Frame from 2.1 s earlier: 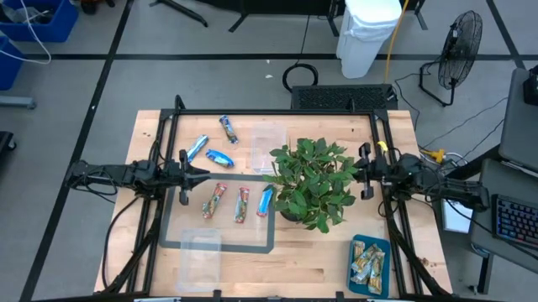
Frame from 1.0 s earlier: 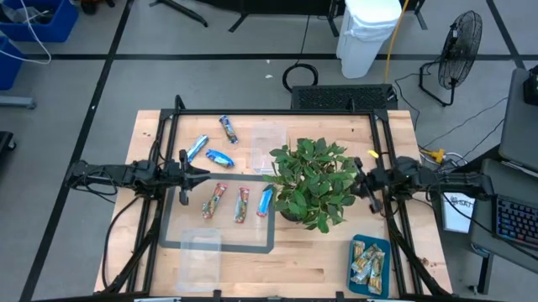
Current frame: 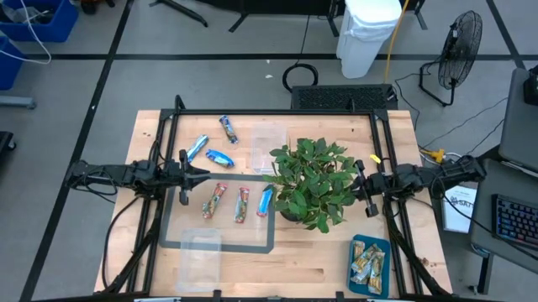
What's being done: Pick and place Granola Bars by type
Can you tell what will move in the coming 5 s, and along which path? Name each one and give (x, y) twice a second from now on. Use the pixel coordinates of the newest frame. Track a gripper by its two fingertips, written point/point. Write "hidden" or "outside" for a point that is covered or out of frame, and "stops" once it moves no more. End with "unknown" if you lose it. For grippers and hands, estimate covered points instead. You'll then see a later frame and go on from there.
robot's left gripper: (210, 172)/(210, 177) (210, 172)/(210, 177) (210, 172)/(210, 177) (210, 171)/(210, 176) (193, 141)/(196, 144) (193, 145)/(203, 151) (186, 153)/(195, 156) (184, 155)/(192, 158) (185, 155)/(194, 159) (188, 156)/(189, 156) (195, 151)/(195, 151)

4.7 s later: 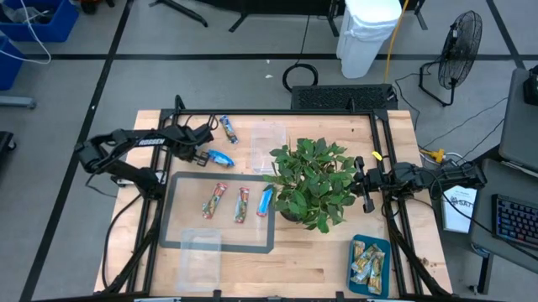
light blue and silver granola bar: (197, 148) (209, 138) (233, 128) (255, 123) (266, 132) (270, 137) (272, 143) (272, 148) stops
robot's left gripper: (188, 155)/(189, 155) (205, 151)/(206, 151) (239, 139)/(239, 139) (251, 133)/(251, 133) (260, 141)/(260, 141) (260, 146)/(260, 146) (260, 146)/(260, 146) (237, 122)/(237, 122) (214, 119)/(216, 120) (214, 117)/(223, 121) (220, 124)/(229, 125)

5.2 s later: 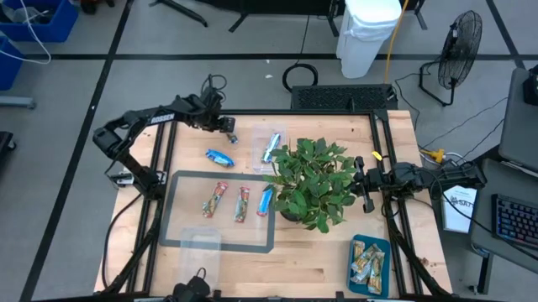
robot's left gripper: (221, 127)/(229, 128) (230, 135)/(238, 137) (223, 117)/(232, 120) (224, 126)/(233, 129) (221, 128)/(230, 130) (222, 129)/(229, 130) (228, 135)/(232, 136) (212, 107)/(213, 107) (208, 84)/(208, 84) (209, 88)/(210, 88) (229, 110)/(229, 111)

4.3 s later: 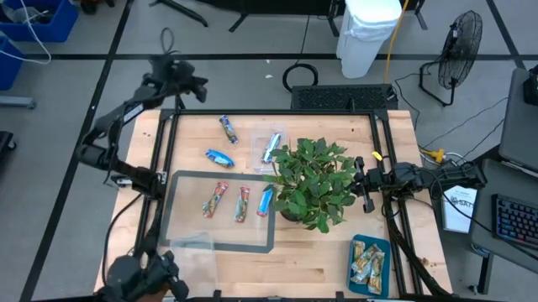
bright blue granola bar: (219, 158) hidden hidden hidden hidden (229, 159) (230, 159) (230, 159) hidden hidden (266, 146)
robot's left gripper: (207, 79)/(208, 79) (220, 103)/(220, 103) (232, 133)/(232, 133) (230, 157)/(230, 157) (225, 163)/(225, 163) (238, 165)/(238, 165) (241, 162)/(242, 168) (241, 161)/(242, 170) (239, 165)/(239, 168) (242, 157)/(242, 158) (275, 149)/(275, 150)

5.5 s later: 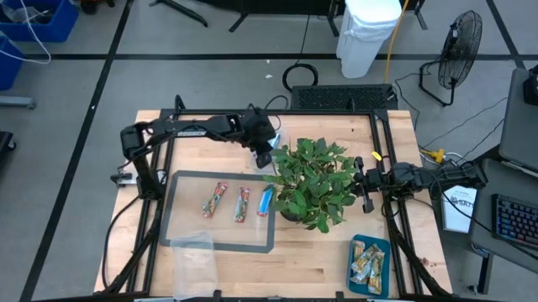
robot's left gripper: (274, 148)/(275, 153) (242, 101)/(247, 109) (208, 72)/(213, 75) (210, 99)/(215, 102) (222, 113)/(226, 116) (222, 111)/(226, 115) (215, 118)/(221, 122) (220, 121)/(226, 126) (223, 124)/(230, 128) (224, 129)/(229, 131) (224, 130)/(228, 132)

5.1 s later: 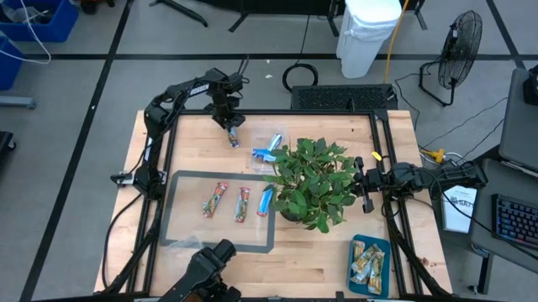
robot's left gripper: (225, 130)/(229, 131) (228, 129)/(231, 130) (232, 127)/(232, 127) (237, 116)/(237, 116) (242, 114)/(245, 116) (237, 116)/(246, 120) (237, 112)/(245, 116) (231, 107)/(240, 111) (227, 121)/(231, 126) (254, 118)/(254, 118) (279, 105)/(279, 105)

